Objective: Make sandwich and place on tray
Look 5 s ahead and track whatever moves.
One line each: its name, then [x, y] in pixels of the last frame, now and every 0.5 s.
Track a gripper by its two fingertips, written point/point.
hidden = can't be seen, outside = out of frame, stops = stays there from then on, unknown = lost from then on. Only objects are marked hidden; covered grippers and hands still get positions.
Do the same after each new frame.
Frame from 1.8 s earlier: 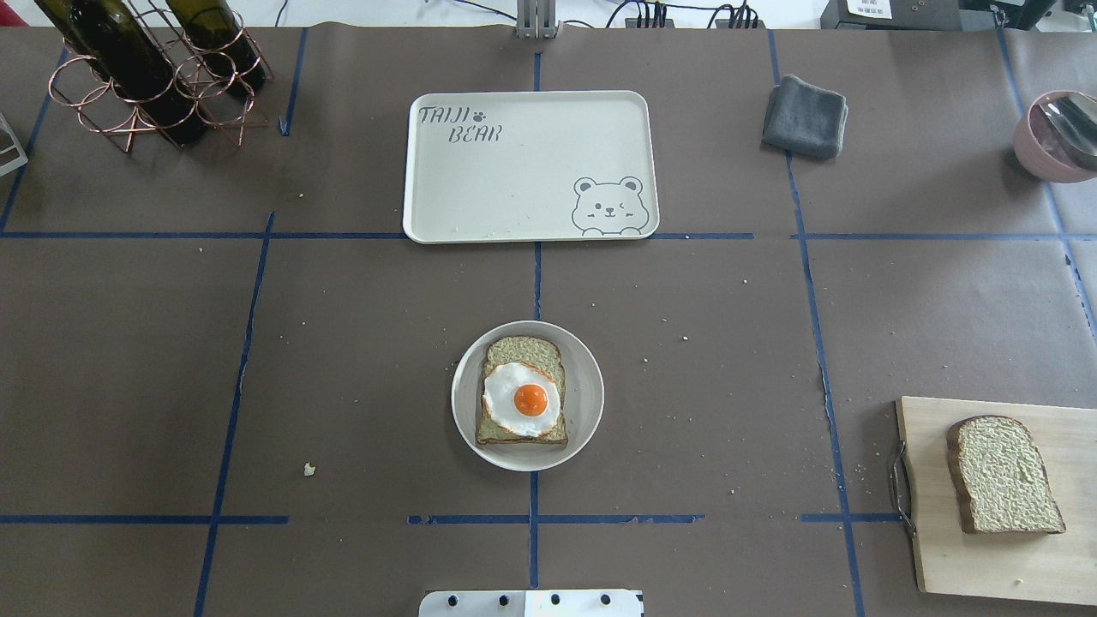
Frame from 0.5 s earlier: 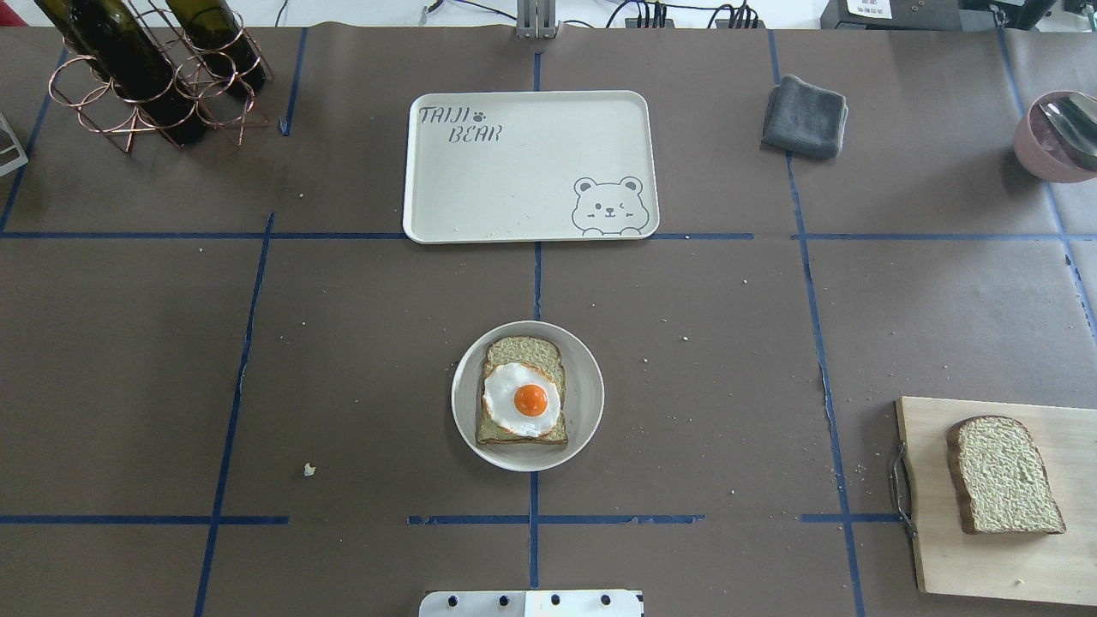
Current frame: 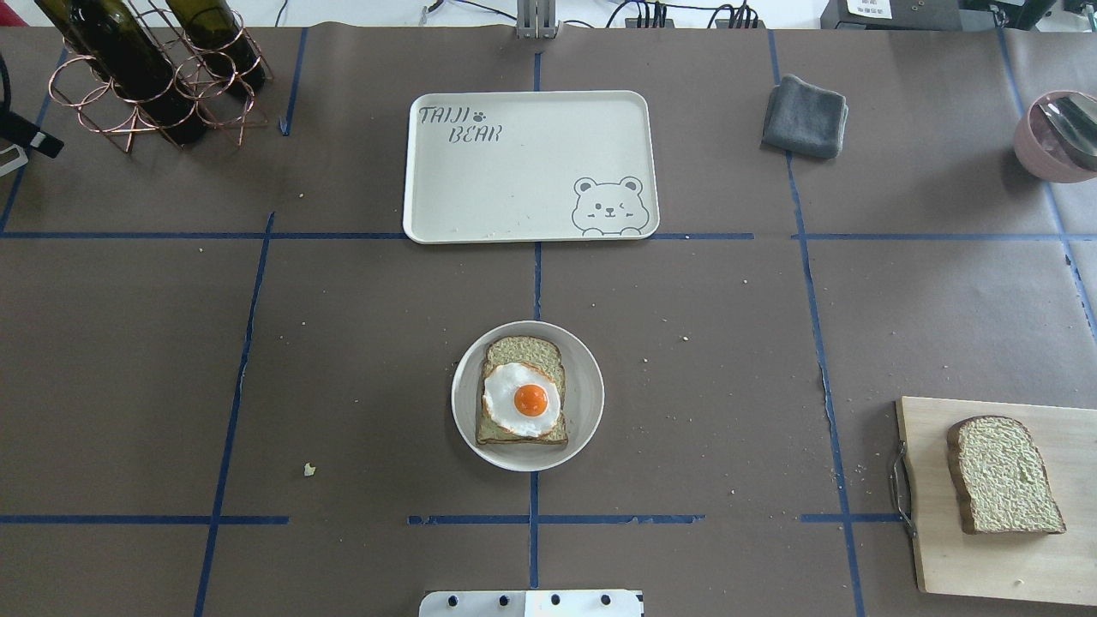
plain bread slice: [1004, 475] [1004, 475] [1004, 475] [1004, 475] [1004, 475] [1004, 475] [1004, 475] [999, 472] [994, 470] [972, 428] [876, 336]
robot's left gripper: [20, 124]/[66, 152] [124, 149]/[176, 159] [181, 177]/[236, 179] [216, 191]/[272, 191] stops
robot's right gripper: outside [1069, 248]/outside [1030, 345]/[1089, 354] [1025, 426]/[1089, 433] [1015, 461]/[1077, 465] [1018, 469]/[1066, 472] [1025, 472]/[1053, 474] [1026, 475]/[1051, 476] [1025, 470]/[1030, 470] [1005, 429]/[1010, 429] [920, 335]/[923, 336]

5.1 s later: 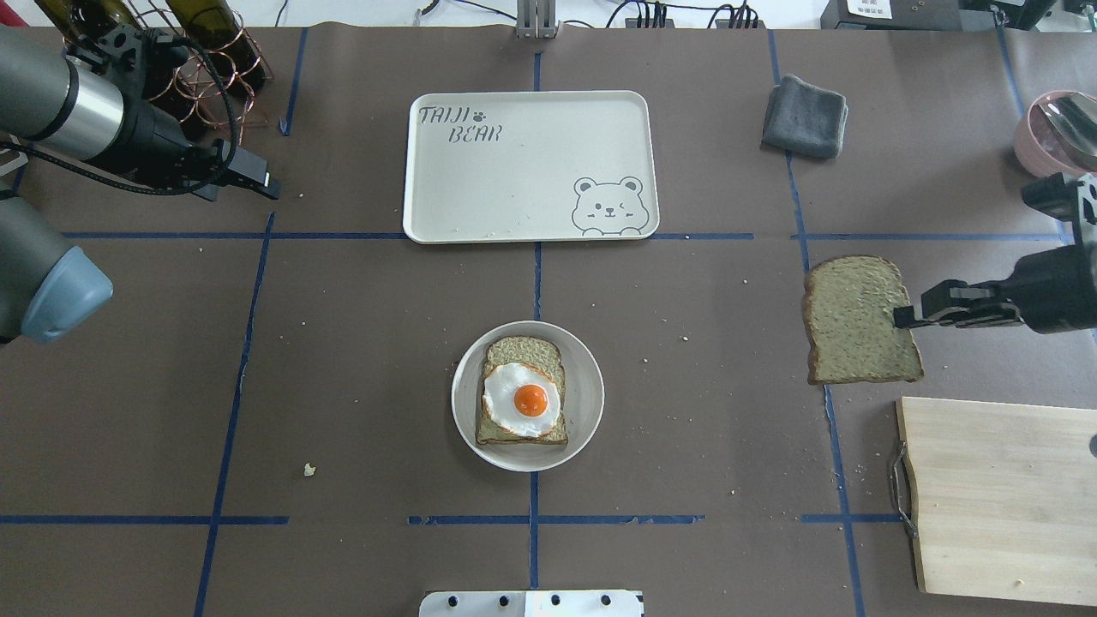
plain bread slice: [860, 320] [732, 338] [604, 355] [533, 369] [528, 373] [531, 375] [531, 375] [531, 375] [531, 375] [532, 377] [534, 384]
robot's left gripper: [224, 194]/[280, 192] [233, 200]/[289, 197] [235, 203]/[291, 200] [235, 203]/[290, 201] [234, 204]/[290, 201] [239, 203]/[295, 200] [312, 249]/[369, 242] [393, 342]/[447, 333] [430, 388]/[474, 381] [444, 405]/[474, 401] [453, 411]/[474, 408]
robot's right gripper: [893, 320]/[896, 321] [712, 303]/[715, 304] [598, 351]/[602, 351] [565, 367]/[569, 367] [562, 373]/[566, 373] [546, 363]/[588, 370] [592, 313]/[660, 327] [697, 277]/[771, 277] [772, 255]/[845, 250] [783, 250]/[856, 245] [785, 248]/[858, 243]

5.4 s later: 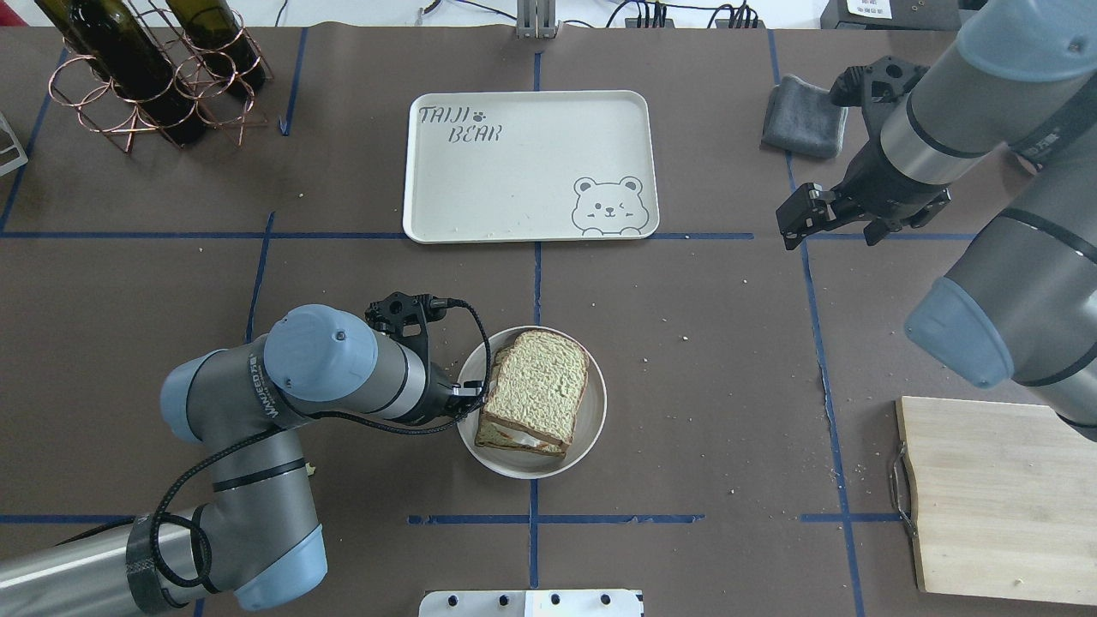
plain bread slice: [535, 389] [539, 319] [543, 246] [540, 152] [530, 124] [539, 128] stops
round white plate: [531, 401] [538, 339] [543, 274] [545, 180] [533, 147] [538, 151] stops
egg-topped bread slice: [526, 401] [534, 341] [542, 279] [542, 187] [531, 154] [536, 157] stops
fried egg: [524, 408] [532, 344] [538, 277] [542, 180] [531, 147] [538, 150] stops
robot's left gripper: [463, 409]/[467, 409] [481, 388]/[483, 388] [482, 308]/[484, 306] [496, 229]/[498, 226] [494, 193]/[496, 191] [501, 192]/[503, 190] [476, 215]/[500, 185] [393, 206]/[443, 168] [225, 146]/[292, 145] [22, 101]/[90, 126] outside
robot's right gripper: [789, 244]/[862, 240] [853, 239]/[927, 229] [991, 241]/[1065, 225] [1093, 250]/outside outside outside outside outside outside outside outside

